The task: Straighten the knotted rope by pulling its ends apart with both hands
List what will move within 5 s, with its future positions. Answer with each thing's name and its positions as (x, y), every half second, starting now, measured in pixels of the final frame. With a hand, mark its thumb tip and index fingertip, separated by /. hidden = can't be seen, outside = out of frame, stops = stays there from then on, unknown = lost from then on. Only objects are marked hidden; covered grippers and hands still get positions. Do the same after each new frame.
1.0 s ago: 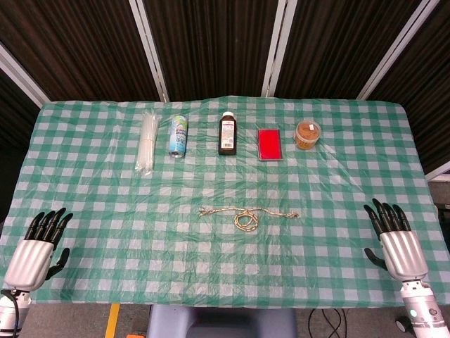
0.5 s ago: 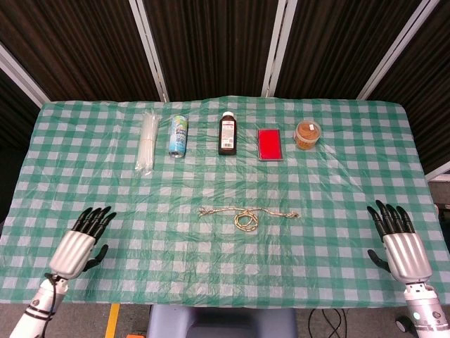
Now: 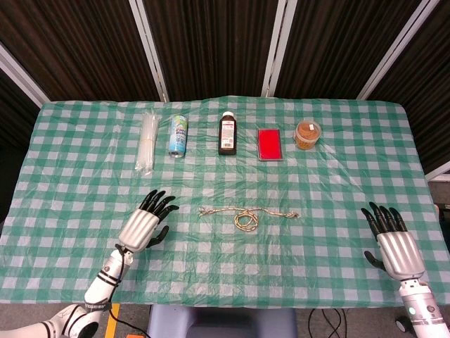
left robot hand: (167, 227)/(178, 208) (188, 217)/(195, 206) (199, 217)/(204, 208) (203, 216)/(207, 208) (205, 216)/(208, 210) (204, 214)/(207, 211) (202, 215)/(203, 212) (199, 218)/(200, 215) (195, 218)/(197, 214) stops
right robot hand: (366, 252)/(362, 209) (373, 251)/(371, 207) (374, 251)/(373, 207) (374, 251)/(373, 207) (375, 251)/(374, 206) (375, 251)/(374, 207) (368, 252)/(364, 209) (326, 241)/(320, 218) (294, 224)/(290, 212) (284, 217)/(281, 210) (281, 216)/(279, 212)

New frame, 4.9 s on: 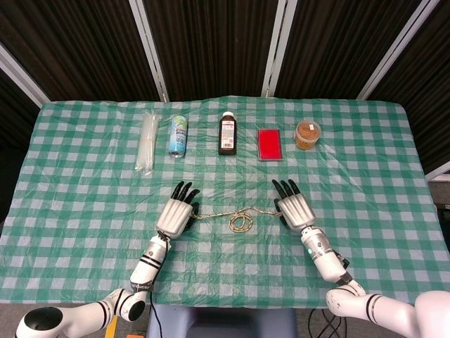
beige braided rope: (240, 218) (239, 218) (242, 217) (250, 216) (247, 218) (248, 215) (249, 219) (249, 221) stops
left robot hand: (194, 217)/(195, 214) (192, 216)/(194, 213) (181, 213)/(182, 211) (160, 218)/(161, 214) (131, 217)/(132, 213) (114, 217)/(115, 213) (115, 219)/(116, 215) (116, 221)/(118, 210) (115, 222)/(118, 191) (102, 223)/(103, 189) (76, 243)/(76, 206)
right robot hand: (281, 216)/(278, 211) (282, 216)/(280, 213) (300, 209)/(297, 205) (340, 208)/(340, 204) (362, 214)/(361, 210) (381, 218)/(382, 213) (380, 221)/(381, 217) (379, 224)/(378, 215) (380, 228)/(377, 197) (387, 233)/(384, 195) (397, 245)/(399, 198)

